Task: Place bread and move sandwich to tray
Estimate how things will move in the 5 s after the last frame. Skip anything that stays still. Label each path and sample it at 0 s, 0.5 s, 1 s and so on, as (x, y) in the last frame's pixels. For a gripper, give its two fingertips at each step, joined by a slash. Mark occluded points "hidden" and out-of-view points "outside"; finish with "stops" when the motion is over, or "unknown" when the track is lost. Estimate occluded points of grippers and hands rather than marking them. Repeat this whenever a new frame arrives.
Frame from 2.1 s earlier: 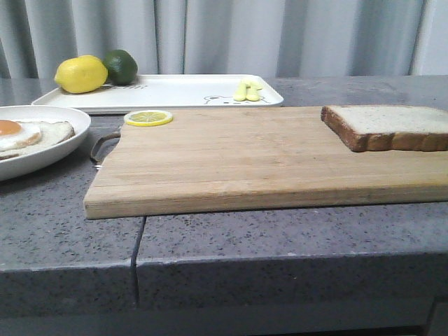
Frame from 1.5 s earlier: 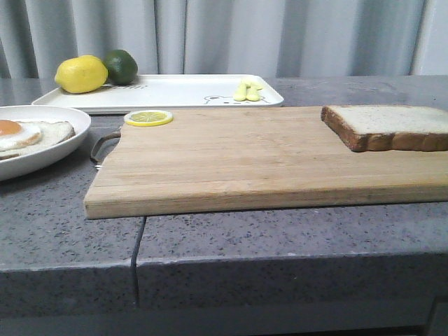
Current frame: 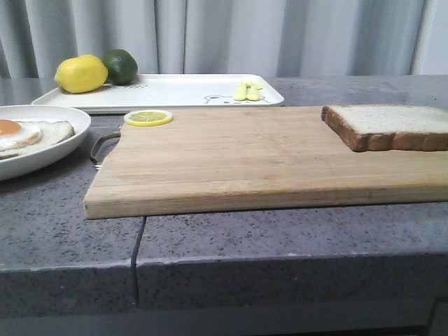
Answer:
top bread slice: (391, 127) (391, 127) (391, 127) (391, 127) (391, 127) (391, 127) (391, 127) (387, 127) (384, 126) (362, 80) (333, 11)
robot's right gripper: outside outside outside outside outside outside (442, 115)/outside (444, 120)/outside outside outside outside

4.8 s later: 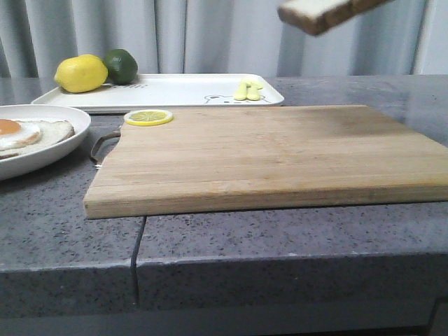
top bread slice: (333, 11) hidden (64, 27) (32, 83) (25, 86) (22, 100) (22, 108) (26, 108) (29, 110) stops
robot's right gripper: outside outside (123, 9)/(130, 18) (70, 77)/(77, 85) (54, 81)/(60, 89) (49, 109)/(56, 117) (46, 106)/(58, 119) (51, 100)/(68, 119) (48, 90)/(80, 123) outside outside

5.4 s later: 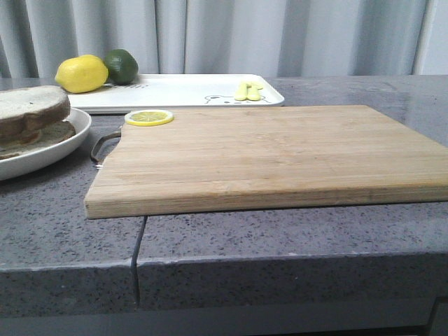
top bread slice: (29, 111) (29, 111) (29, 111) (29, 110) (27, 107) (25, 104) (24, 105) (25, 111) (31, 91) (42, 43) (74, 15)
white round plate: (34, 141) (34, 141) (34, 141) (33, 140) (32, 138) (31, 136) (30, 136) (32, 138) (37, 118) (44, 71) (69, 39)
bottom bread slice: (31, 139) (31, 139) (31, 139) (31, 138) (30, 135) (28, 132) (28, 132) (30, 135) (35, 113) (44, 63) hidden

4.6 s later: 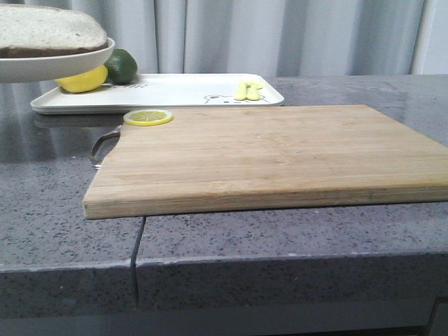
top bread slice: (45, 32) (82, 11) (141, 26) (166, 45) (168, 69) (166, 73) (166, 73) (168, 74) (169, 75) stops
white round plate: (46, 60) (75, 34) (132, 44) (158, 61) (160, 85) (158, 87) (158, 87) (159, 88) stops
robot's left gripper: outside outside (79, 53)/(80, 52) (108, 68)/(108, 67) (111, 90)/(111, 89) (110, 92)/(110, 91) (109, 92)/(110, 91) (110, 92)/(111, 91) (104, 98)/(125, 77) (89, 86)/(114, 65) outside

